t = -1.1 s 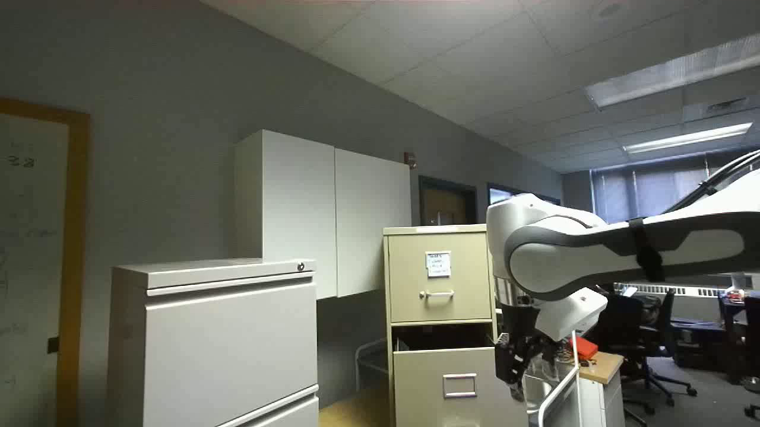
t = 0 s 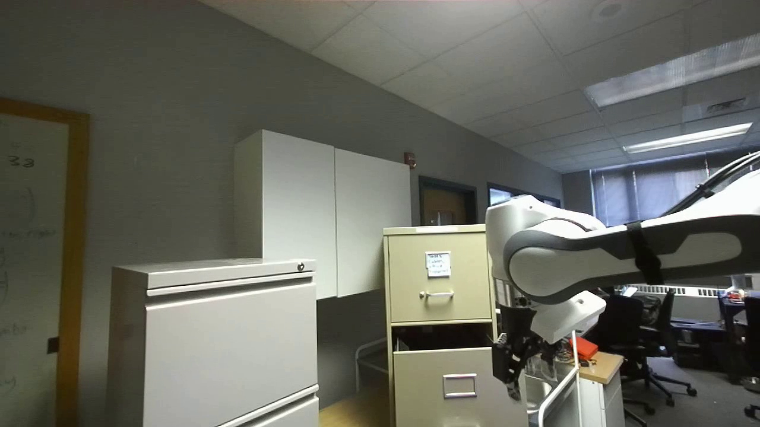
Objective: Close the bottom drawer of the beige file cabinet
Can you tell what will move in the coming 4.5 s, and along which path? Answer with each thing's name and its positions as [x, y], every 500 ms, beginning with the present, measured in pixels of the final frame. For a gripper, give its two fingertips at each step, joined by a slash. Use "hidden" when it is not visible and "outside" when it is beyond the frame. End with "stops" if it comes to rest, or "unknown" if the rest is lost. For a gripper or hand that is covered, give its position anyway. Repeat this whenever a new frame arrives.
beige file cabinet drawer: [456, 391] [456, 391] [456, 391] [456, 391] [455, 390] [455, 389] [455, 388] [453, 386] [449, 380] [446, 377]
gripper: [548, 375]/[517, 395] [507, 392]/[475, 409] [446, 411]/[436, 418] [432, 393]/[432, 393] [423, 351]/[423, 351] [421, 348]/[421, 348] [424, 367]/[424, 367] [422, 397]/[422, 397] [416, 346]/[416, 346] [415, 330]/[415, 330]

